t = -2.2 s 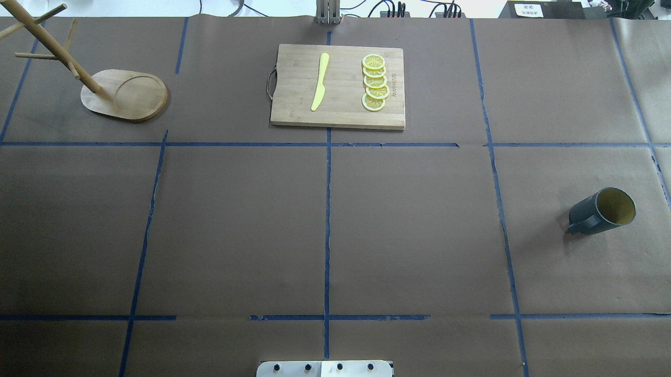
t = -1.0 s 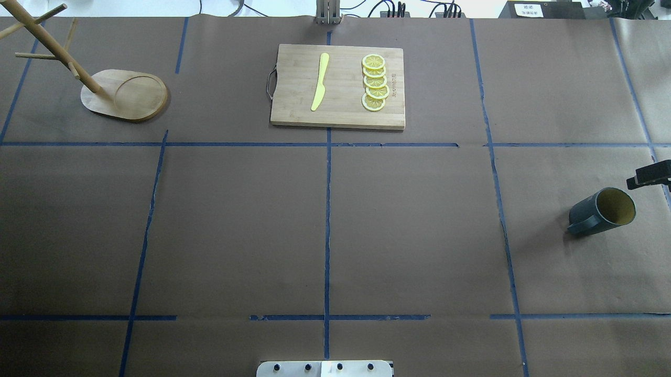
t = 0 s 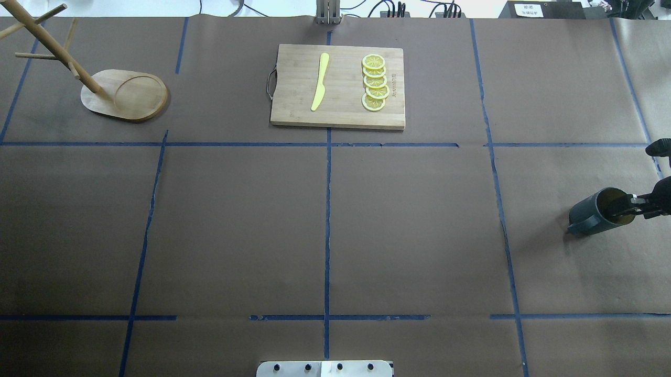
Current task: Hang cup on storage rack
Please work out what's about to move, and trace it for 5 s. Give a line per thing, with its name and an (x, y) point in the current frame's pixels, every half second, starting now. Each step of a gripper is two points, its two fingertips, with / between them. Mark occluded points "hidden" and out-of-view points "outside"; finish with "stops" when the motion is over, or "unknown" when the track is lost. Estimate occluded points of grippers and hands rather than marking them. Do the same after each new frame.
dark blue cup: (602, 212) (592, 210) (566, 203) (465, 194) (364, 185) (318, 196) (318, 201) stops
robot's right gripper: (605, 215)/(642, 214) (599, 216)/(608, 217) (580, 207)/(582, 207) (490, 177)/(492, 178) (384, 187)/(385, 187) (335, 206)/(336, 206) (322, 206)/(343, 212) (323, 171)/(365, 184) (415, 117)/(460, 122) (566, 107)/(609, 101) outside

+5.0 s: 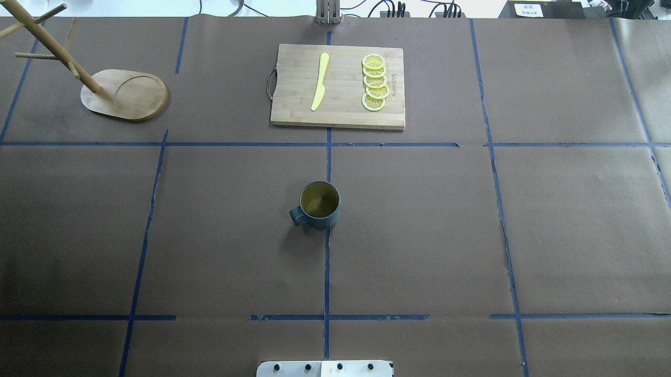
dark blue cup: (318, 205) (318, 205) (318, 205) (318, 205) (318, 205) (318, 205) (320, 206) (324, 205) (329, 195) (305, 137) (250, 56)
robot's left gripper: outside outside (54, 126)/(73, 154) (186, 144)/(199, 177) (267, 191)/(281, 227) (289, 210)/(304, 246) (297, 211)/(313, 244) (306, 222)/(312, 233) (315, 217)/(320, 223) (307, 170)/(313, 171) (256, 71)/(256, 62)

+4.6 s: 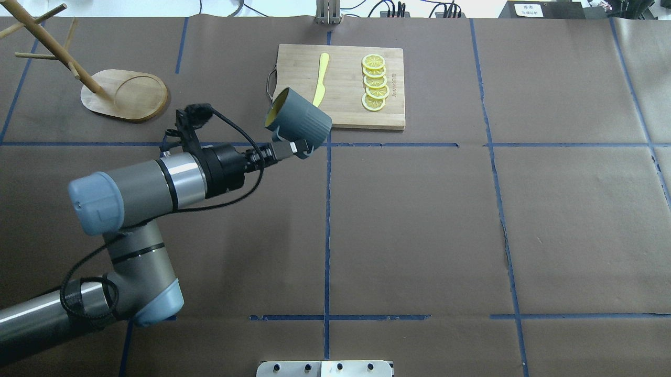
dark blue cup: (299, 121) (245, 49) hidden hidden (87, 3) (76, 13) (66, 22) stops
robot's left gripper: (298, 148)/(303, 145) (235, 43)/(233, 33) outside outside outside (67, 8)/outside (59, 20)/(50, 11) (63, 32)/(40, 10) (62, 45)/(18, 4) (18, 71)/outside (16, 101)/outside

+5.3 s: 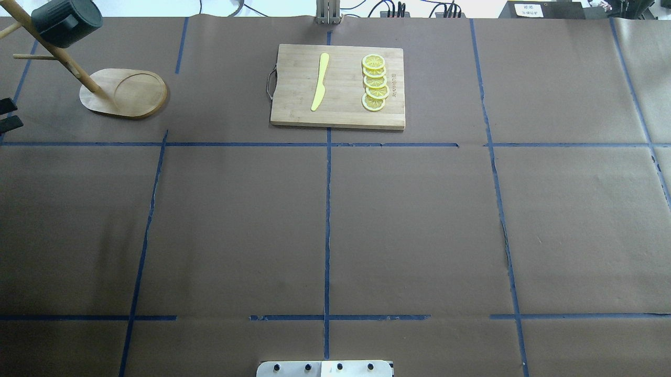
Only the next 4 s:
robot's left gripper: (20, 120)/(16, 105) outside/(8, 136) outside outside outside outside outside outside outside

